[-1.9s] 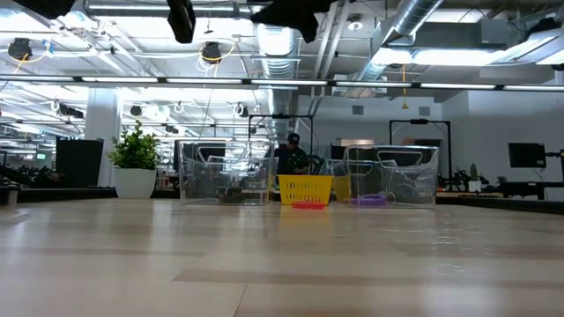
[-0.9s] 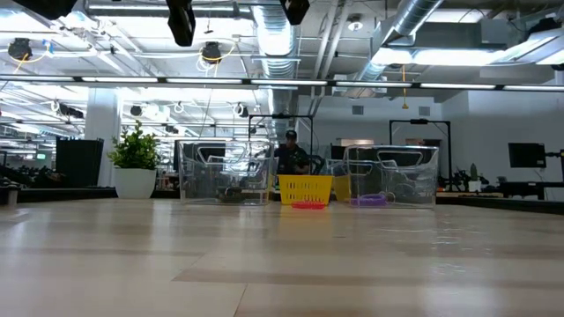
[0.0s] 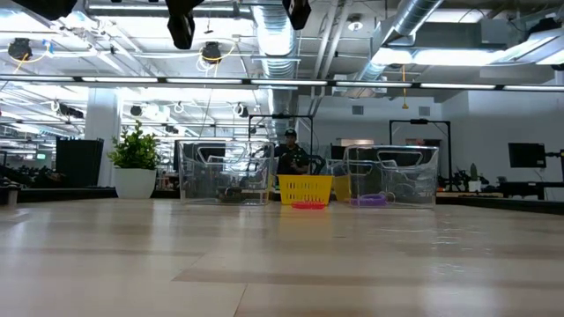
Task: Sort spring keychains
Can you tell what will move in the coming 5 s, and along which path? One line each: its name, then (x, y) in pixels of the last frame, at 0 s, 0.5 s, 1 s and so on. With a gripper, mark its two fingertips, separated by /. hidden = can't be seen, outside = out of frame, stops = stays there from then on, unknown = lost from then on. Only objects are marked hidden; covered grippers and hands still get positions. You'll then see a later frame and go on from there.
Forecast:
red spring keychain: hidden (264, 25) (284, 79) (300, 117) (303, 146) (304, 170) (305, 193) (305, 198) stops
robot's left gripper: outside outside (238, 3)/outside (241, 28)/(237, 5) (225, 46)/(223, 26) (221, 57)/(219, 38) (221, 56)/(219, 36) (237, 65)/(237, 49) (314, 85)/(319, 75) (314, 92)/(315, 92) (319, 130)/(319, 130)
robot's right gripper: outside (257, 20)/(257, 21) (284, 79)/(285, 80) (298, 109)/(299, 110) (301, 151)/(303, 152) (298, 155)/(303, 156) (298, 94)/(302, 95) outside outside outside outside

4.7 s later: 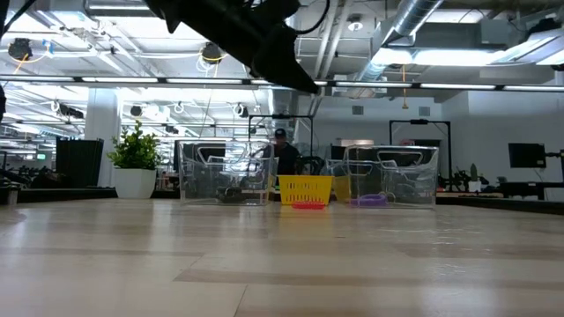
robot's left gripper: (316, 88)/(316, 88) (322, 161)/(322, 161) (311, 172)/(311, 172) (309, 177)/(309, 177) (312, 199)/(312, 199) (312, 198)/(312, 198) (329, 146)/(329, 146) (328, 167)/(328, 167) (320, 168)/(320, 168) (277, 22)/(277, 22) outside
robot's right gripper: outside outside outside outside outside outside outside outside outside (379, 43)/(381, 43) (323, 139)/(323, 139)

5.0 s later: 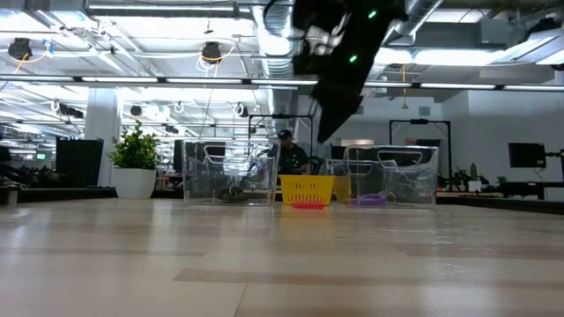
red spring keychain: (308, 205) (308, 205) (305, 205) (310, 207) (307, 207) (301, 207) (301, 207) (306, 203) (317, 199) (329, 205) (315, 210)
robot's right gripper: (323, 139)/(323, 139) (301, 173)/(301, 173) (304, 207)/(304, 207) (314, 211)/(314, 211) (302, 206)/(302, 206) (293, 193)/(293, 193) (299, 174)/(299, 174) (307, 200)/(307, 200) (322, 210)/(322, 210) (334, 190)/(334, 190) (323, 185)/(322, 183)

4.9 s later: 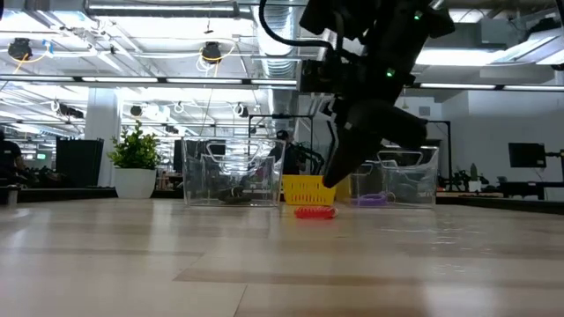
red spring keychain: (315, 212) (314, 199) (314, 186) (313, 148) (326, 38) (331, 16) (322, 51) (313, 94) (304, 138) (303, 167) (307, 188)
robot's left gripper: outside outside outside outside outside outside outside outside (146, 8)/(146, 8) (146, 9)/(146, 9) (143, 28)/(143, 28)
robot's right gripper: (328, 186)/(327, 185) (306, 196)/(304, 191) (310, 233)/(309, 228) (315, 167)/(315, 167) (322, 4)/(322, 4) (331, 22)/(331, 22) (318, 61)/(318, 61) (309, 135)/(309, 135) (302, 148)/(304, 147) (302, 147)/(307, 146) (309, 91)/(317, 94)

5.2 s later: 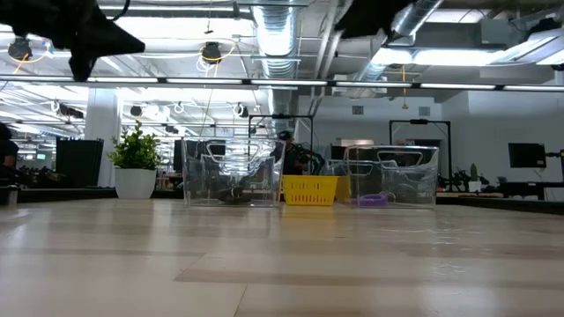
robot's left gripper: (145, 47)/(145, 47) (135, 62)/(135, 62) (140, 55)/(140, 55) (140, 53)/(140, 53) (144, 80)/(144, 79) (145, 102)/(145, 102) (145, 103)/(145, 103) (144, 70)/(144, 70) (144, 46)/(144, 46) stops
robot's right gripper: (330, 39)/(336, 45) outside outside outside (489, 35)/(465, 56) (461, 66)/(446, 84) stops

